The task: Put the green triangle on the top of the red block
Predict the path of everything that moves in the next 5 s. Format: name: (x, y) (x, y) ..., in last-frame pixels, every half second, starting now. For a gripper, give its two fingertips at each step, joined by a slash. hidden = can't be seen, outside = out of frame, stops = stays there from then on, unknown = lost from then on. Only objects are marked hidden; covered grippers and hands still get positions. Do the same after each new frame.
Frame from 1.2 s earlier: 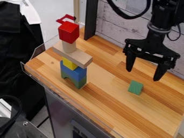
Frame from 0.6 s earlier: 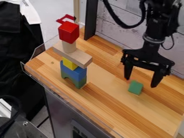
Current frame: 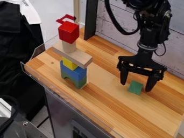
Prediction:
green triangular block: (135, 88) (135, 88) (133, 85) (131, 71) (126, 27) (100, 9) (79, 2) (74, 10) (69, 17) (65, 21) (65, 22)
black robot gripper: (123, 84)/(147, 91) (122, 87)/(144, 92) (122, 87)/(141, 91) (122, 73)/(139, 78) (114, 31)/(135, 35) (89, 12)/(109, 16) (68, 5)/(88, 8) (64, 13)/(83, 17) (59, 20)/(77, 24) (55, 24)/(73, 27) (52, 24)/(75, 27)

